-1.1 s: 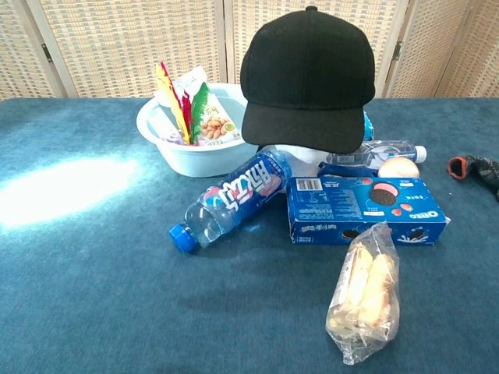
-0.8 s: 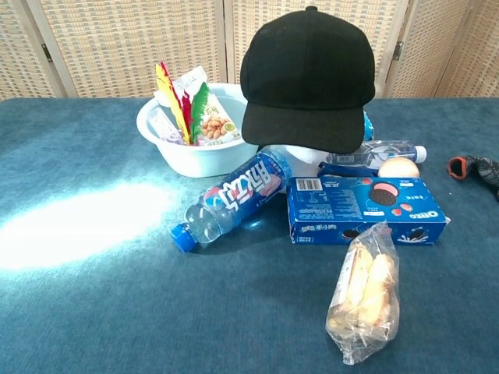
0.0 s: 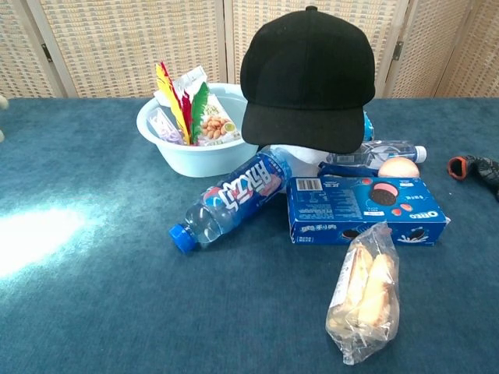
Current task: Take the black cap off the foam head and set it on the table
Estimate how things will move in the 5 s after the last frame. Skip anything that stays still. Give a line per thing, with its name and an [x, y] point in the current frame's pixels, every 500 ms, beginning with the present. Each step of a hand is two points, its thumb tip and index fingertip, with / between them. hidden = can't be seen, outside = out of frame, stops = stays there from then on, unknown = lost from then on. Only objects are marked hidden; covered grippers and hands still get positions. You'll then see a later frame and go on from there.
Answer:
black baseball cap: [307, 81] [307, 81] [307, 81] [307, 81] [307, 81] [307, 81] [308, 78] [304, 74] [307, 53] [305, 37] [271, 17]
left robot hand: outside [97, 206]/[150, 137] [189, 188]/[226, 129] [239, 175]/[267, 126] [268, 163]/[287, 127] [285, 150]/[298, 122] [302, 142]/[310, 122] [301, 123]/[307, 111] [297, 66]/[298, 54] [301, 23]/[300, 9] outside

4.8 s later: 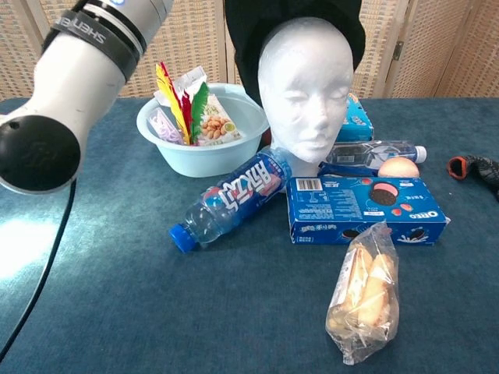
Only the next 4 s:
black baseball cap: [294, 23] [226, 4] [141, 22] [94, 62] [80, 112] [96, 137] [96, 150] [101, 171] [95, 179]
left robot hand: outside outside outside [19, 2]/[16, 0] [36, 63]/[33, 56] [59, 148]/[58, 137] [72, 202]/[73, 192] [69, 217]/[71, 208] [44, 243]/[89, 161]

